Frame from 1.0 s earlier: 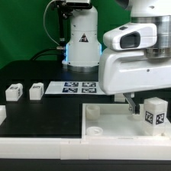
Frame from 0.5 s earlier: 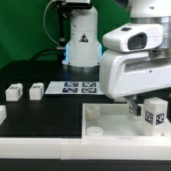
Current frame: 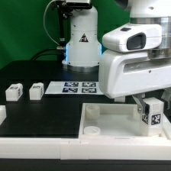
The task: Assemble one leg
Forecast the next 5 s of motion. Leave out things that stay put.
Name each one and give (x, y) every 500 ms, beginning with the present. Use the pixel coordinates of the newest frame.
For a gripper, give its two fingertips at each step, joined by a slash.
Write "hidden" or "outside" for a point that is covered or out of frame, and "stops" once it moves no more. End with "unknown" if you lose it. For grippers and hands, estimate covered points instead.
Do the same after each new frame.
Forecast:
white table leg with tags: (152, 118) (154, 118) (154, 118) (155, 118) (155, 118) (155, 118) (154, 118) (153, 118) (153, 119) (147, 118) (143, 117)
white square tabletop: (121, 124) (122, 124) (122, 124) (122, 124) (122, 124) (122, 124) (121, 124) (120, 124) (121, 124) (117, 121) (115, 121)
gripper: (148, 112)/(162, 109) (148, 110)/(164, 111) (148, 108)/(161, 113) (144, 107)/(165, 115) (137, 108)/outside (139, 113)/outside (142, 115)/(167, 109) (148, 113)/(160, 111) (149, 112)/(165, 113) (139, 110)/(155, 114) (132, 109)/(150, 115)

